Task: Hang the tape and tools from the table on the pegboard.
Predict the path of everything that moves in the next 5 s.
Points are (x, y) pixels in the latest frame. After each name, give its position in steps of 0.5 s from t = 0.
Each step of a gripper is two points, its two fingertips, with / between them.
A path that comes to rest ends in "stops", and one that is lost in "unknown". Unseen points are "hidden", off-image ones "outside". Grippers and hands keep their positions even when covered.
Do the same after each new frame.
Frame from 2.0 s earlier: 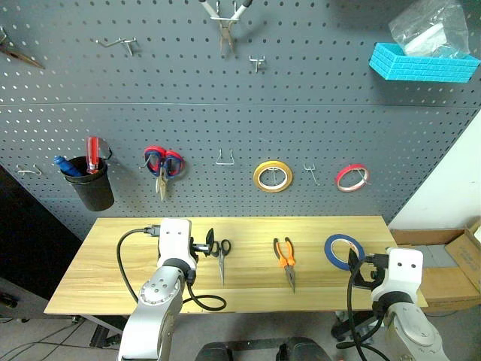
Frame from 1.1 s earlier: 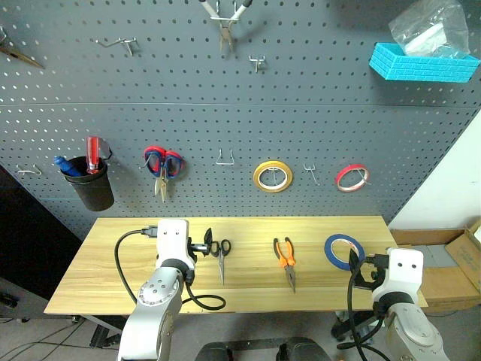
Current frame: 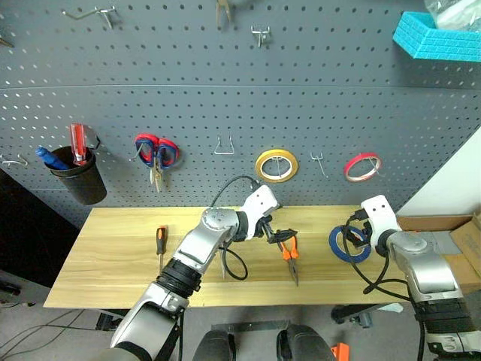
blue tape roll: (349, 244) (349, 235) (348, 233) (347, 231) (348, 229) (356, 214) (352, 183) (322, 166) (312, 181) (312, 173) (315, 164)
orange and black pliers: (289, 256) (289, 247) (289, 245) (289, 245) (289, 245) (289, 243) (286, 250) (285, 253) (285, 254) (286, 254) (287, 248)
black-handled scissors: (222, 252) (219, 244) (218, 242) (218, 242) (218, 242) (219, 241) (219, 249) (219, 252) (220, 252) (221, 252) (221, 245)
left gripper: (276, 208)/(298, 232) (290, 220)/(308, 248) (292, 219)/(309, 247) (295, 214)/(313, 244) (297, 212)/(312, 243) (267, 207)/(283, 237) (258, 188)/(281, 214) (264, 178)/(286, 203) (270, 179)/(293, 204) (259, 201)/(282, 225) (232, 251)/(258, 271)
right gripper: (342, 230)/(368, 219) (327, 230)/(349, 214) (320, 244)/(343, 226) (325, 241)/(339, 231) (332, 240)/(340, 234) (338, 228)/(345, 224) (328, 205)/(335, 197) (307, 190)/(312, 180) (297, 207)/(307, 195) (296, 224)/(317, 202) (284, 225)/(306, 213)

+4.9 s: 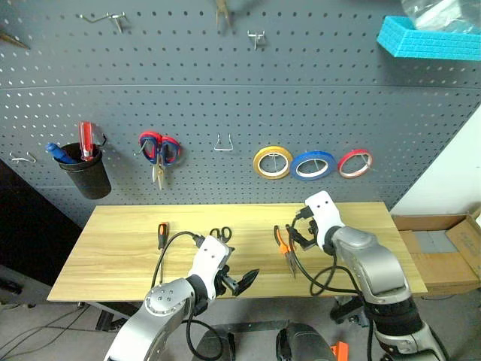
blue tape roll: (313, 165) (322, 156) (323, 154) (327, 154) (331, 155) (338, 156) (355, 173) (356, 183) stops
orange and black pliers: (286, 250) (291, 241) (289, 238) (286, 234) (283, 230) (268, 221) (225, 114) (238, 65) (259, 87) (266, 118) (269, 134)
black-handled scissors: (221, 247) (222, 238) (220, 235) (222, 234) (224, 233) (228, 232) (241, 236) (246, 241) stops
orange and black screwdriver: (162, 249) (160, 240) (157, 237) (159, 236) (161, 234) (165, 232) (184, 228) (192, 231) stops
left gripper: (234, 248)/(259, 269) (223, 265)/(253, 280) (222, 268)/(251, 284) (220, 260)/(249, 278) (217, 252)/(247, 272) (210, 232)/(241, 254) (187, 162)/(228, 180) (189, 146)/(227, 160) (198, 148)/(233, 163) (202, 149)/(236, 166) (203, 150)/(237, 167)
right gripper: (286, 225)/(307, 211) (279, 228)/(302, 222) (278, 232)/(298, 226) (274, 228)/(292, 218) (271, 224)/(286, 211) (256, 216)/(271, 200) (210, 104)/(240, 89) (222, 55)/(252, 50) (243, 77)/(265, 71) (252, 111)/(270, 103) (256, 128)/(271, 117)

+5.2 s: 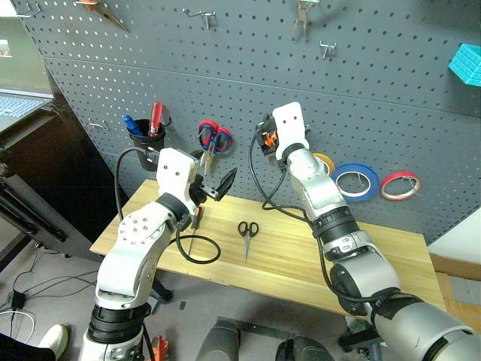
blue tape roll: (354, 182) (350, 179) (336, 170) (319, 150) (322, 148) (326, 147) (332, 150) (338, 153) (340, 168) (343, 179) (339, 183)
orange and black pliers: (270, 136) (268, 136) (248, 129) (217, 109) (218, 107) (221, 105) (228, 107) (236, 108) (248, 123) (259, 137) (257, 141)
black-handled scissors: (247, 238) (244, 239) (236, 237) (221, 227) (221, 226) (217, 224) (198, 217) (178, 210) (161, 196) (162, 161) (172, 154)
orange and black screwdriver: (194, 229) (190, 230) (179, 231) (156, 230) (156, 229) (157, 228) (162, 228) (166, 228) (177, 230) (185, 235) (185, 239)
left gripper: (203, 150)/(237, 167) (202, 162)/(237, 177) (202, 209)/(241, 211) (205, 234)/(239, 232) (213, 235)/(231, 234) (215, 234)/(220, 234) (194, 228)/(198, 229) (172, 223)/(177, 223) (156, 214)/(162, 215) (159, 180)/(165, 180) (168, 172)/(174, 173)
right gripper: (257, 129)/(271, 117) (261, 137)/(283, 123) (268, 209)/(294, 183) (283, 269)/(286, 229) (287, 265)/(290, 227) (289, 258)/(293, 222) (285, 241)/(294, 206) (281, 224)/(294, 190) (276, 213)/(289, 177) (271, 205)/(283, 168) (272, 204)/(286, 169)

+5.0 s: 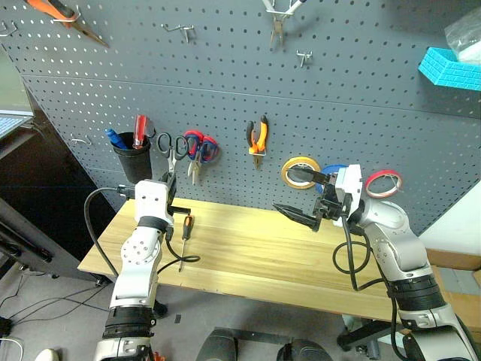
blue tape roll: (339, 183) (337, 184) (337, 184) (337, 184) (329, 177) (329, 165) (328, 155) (326, 147) hidden hidden hidden
orange and black pliers: (257, 141) (256, 142) (256, 143) (256, 143) (246, 138) (237, 124) (227, 113) (219, 104) (238, 114) (257, 124) (270, 132)
black-handled scissors: (172, 154) (189, 156) (189, 165) (197, 159) (185, 156) (171, 146) (155, 138) (141, 131) (164, 135) (187, 139) (205, 143)
orange and black screwdriver: (185, 239) (184, 241) (184, 241) (184, 241) (177, 239) (172, 233) (165, 230) (160, 227) (114, 159) (69, 91) (47, 42)
left gripper: (168, 172)/(174, 173) (183, 172)/(189, 174) (180, 174)/(192, 178) (166, 171)/(200, 179) (129, 225)/(170, 227) (133, 225)/(166, 226) (141, 215)/(166, 215) (149, 207)/(165, 207) (105, 139)/(120, 139) (60, 71)/(75, 71) (39, 21)/(54, 21)
right gripper: (272, 204)/(286, 169) (273, 206)/(287, 171) (274, 207)/(288, 172) (274, 207)/(288, 172) (250, 231)/(263, 194) (241, 235)/(251, 199) (239, 236)/(246, 201) (237, 237)/(243, 202) (230, 197)/(242, 163) (223, 157)/(242, 124) (219, 125)/(243, 92)

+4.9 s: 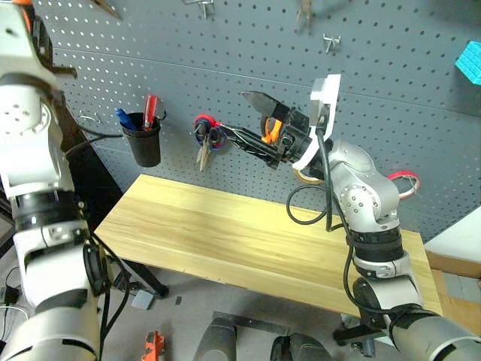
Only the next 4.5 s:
blue tape roll: hidden hidden (335, 172) (332, 170) (329, 168) (326, 164) (329, 161) (332, 158) stops
orange and black pliers: (271, 132) (265, 131) (253, 132) (248, 130) (243, 129) (238, 126) (238, 121) (238, 115) stops
black-handled scissors: (206, 143) (199, 144) (187, 145) (183, 145) (179, 146) (172, 144) (170, 140) (167, 135) stops
orange and black screwdriver: (32, 36) (107, 65) (110, 69) (104, 63) (97, 54) (92, 48) (96, 78) (100, 108) (104, 121) (107, 122)
left gripper: (25, 17)/(38, 17) (96, 41)/(114, 41) (97, 43)/(116, 43) (91, 35)/(111, 36) (84, 26)/(104, 26) (79, 20)/(99, 20) (63, 25)/(98, 29) (47, 30)/(96, 38) (64, 42)/(118, 50) (123, 68)/(174, 71)
right gripper: (218, 125)/(241, 92) (224, 124)/(250, 92) (231, 133)/(256, 104) (234, 134)/(260, 105) (237, 136)/(264, 107) (241, 136)/(268, 108) (242, 138)/(268, 110) (243, 139)/(268, 113) (247, 146)/(273, 119) (257, 161)/(284, 131)

